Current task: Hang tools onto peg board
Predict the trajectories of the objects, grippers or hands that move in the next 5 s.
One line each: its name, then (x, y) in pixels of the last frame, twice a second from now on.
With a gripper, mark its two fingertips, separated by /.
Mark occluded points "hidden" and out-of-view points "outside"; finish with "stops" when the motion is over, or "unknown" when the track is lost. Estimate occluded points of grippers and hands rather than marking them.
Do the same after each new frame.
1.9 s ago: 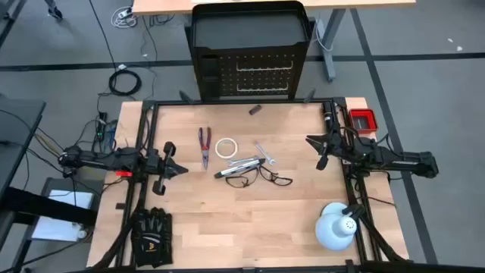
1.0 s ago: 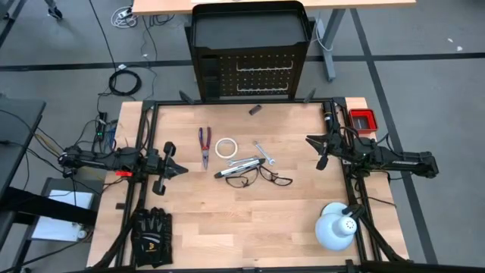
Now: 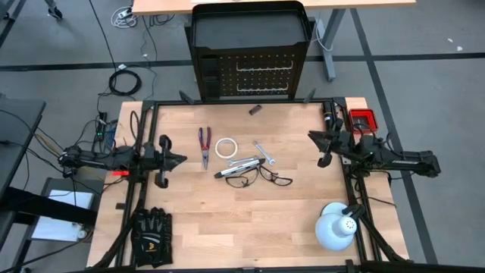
black-framed safety glasses: (276, 176) (276, 176) (276, 176) (276, 176) (276, 176) (276, 175) (269, 159) (265, 138) (275, 96) (286, 55) (294, 22)
robot's left gripper: (187, 158)/(187, 159) (185, 157)/(185, 157) (185, 149)/(185, 149) (200, 148)/(201, 149) (210, 150)/(211, 152) stops
robot's right gripper: (307, 135)/(308, 132) (296, 150)/(296, 147) (288, 160)/(288, 156) (287, 174)/(287, 163) (285, 177)/(286, 167) (288, 183)/(287, 173) (288, 176)/(287, 175) (275, 133)/(276, 130) (307, 41)/(310, 38) (300, 22)/(303, 19) (303, 27)/(306, 23)

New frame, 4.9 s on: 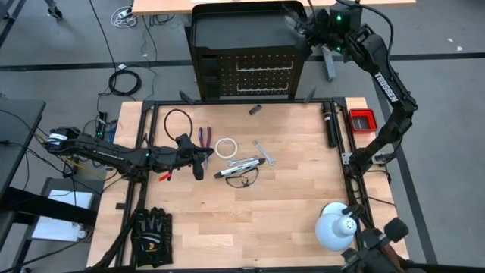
black-framed safety glasses: (242, 178) (242, 178) (242, 178) (242, 178) (242, 178) (242, 178) (241, 175) (251, 159) (249, 104) (227, 41) (214, 16)
robot's left gripper: (213, 149)/(214, 151) (213, 149)/(214, 151) (222, 153)/(223, 155) (230, 178)/(231, 182) (235, 178)/(236, 184) (238, 180)/(239, 188) (238, 184)/(238, 185) (247, 180)/(247, 180) (251, 120)/(251, 120) (232, 54)/(232, 54) (214, 25)/(214, 25)
robot's right gripper: (302, 27)/(305, 24) (306, 26)/(313, 20) (319, 65)/(325, 57) (297, 121)/(301, 114) (292, 137)/(294, 130) (292, 140)/(294, 132) (291, 140)/(294, 132) (292, 138)/(294, 130) (292, 136)/(295, 129) (286, 141)/(289, 134) (285, 139)/(288, 132)

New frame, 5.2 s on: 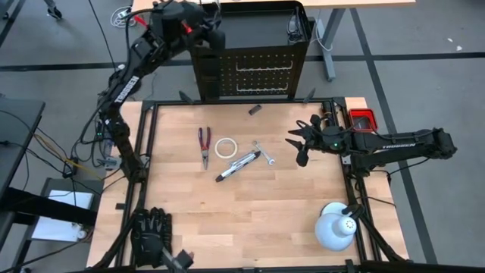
black-framed safety glasses: (213, 15) (205, 14) (203, 17) (211, 36) stops
robot's left gripper: (217, 21)/(217, 21) (210, 25)/(210, 26) (206, 32)/(208, 33) (204, 29)/(211, 34) (228, 58)/(229, 68) (233, 125)/(233, 133) (226, 158)/(228, 164) (224, 164)/(230, 174) (224, 167)/(229, 177) (223, 169)/(226, 179) (223, 175)/(223, 176)

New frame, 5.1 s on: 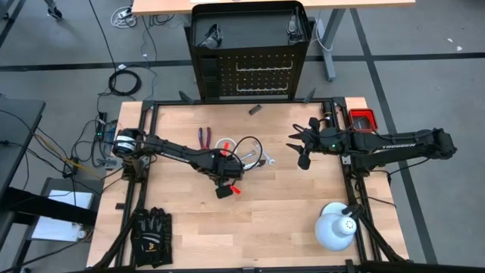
silver spirit level: (241, 170) (244, 138) (248, 107) (244, 70) (239, 32) (237, 14) (239, 11) (239, 11) (237, 22) (246, 84) (218, 90)
robot's left gripper: (223, 175)/(223, 176) (229, 159)/(229, 161) (230, 122)/(231, 124) (230, 76)/(231, 77) (227, 41)/(229, 43) (230, 31)/(232, 33) (231, 29)/(233, 31) (230, 28)/(232, 30) (227, 31)/(229, 33) (216, 88)/(217, 90) (197, 107)/(197, 108)

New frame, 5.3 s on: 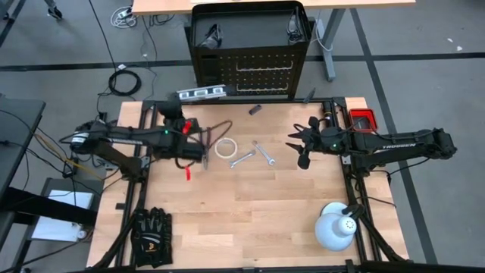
silver spirit level: (202, 93) (188, 81) (188, 79) (212, 96) (228, 104) (222, 86) (216, 71) (212, 66) (210, 71) stops
robot's left gripper: (178, 98)/(179, 99) (162, 82)/(162, 84) (163, 83)/(164, 84) (190, 103)/(191, 104) (205, 105)/(205, 106) (202, 85)/(202, 87) (195, 70)/(195, 72) (189, 64)/(189, 66) (189, 70)/(189, 72) (189, 73)/(188, 75) (189, 73)/(188, 76)

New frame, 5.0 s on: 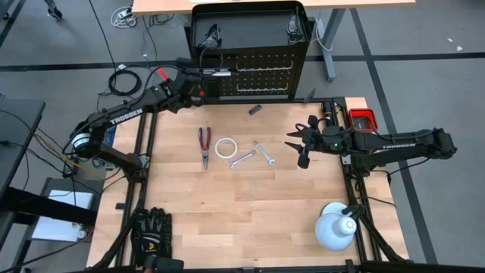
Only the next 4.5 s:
robot's left gripper: (189, 73)/(188, 76) (189, 74)/(189, 80) (190, 75)/(190, 81) (193, 83)/(193, 88) (198, 119)/(201, 125) (198, 141)/(202, 145) (197, 138)/(202, 142) (200, 138)/(204, 141) (201, 138)/(204, 142) (205, 138)/(206, 143)

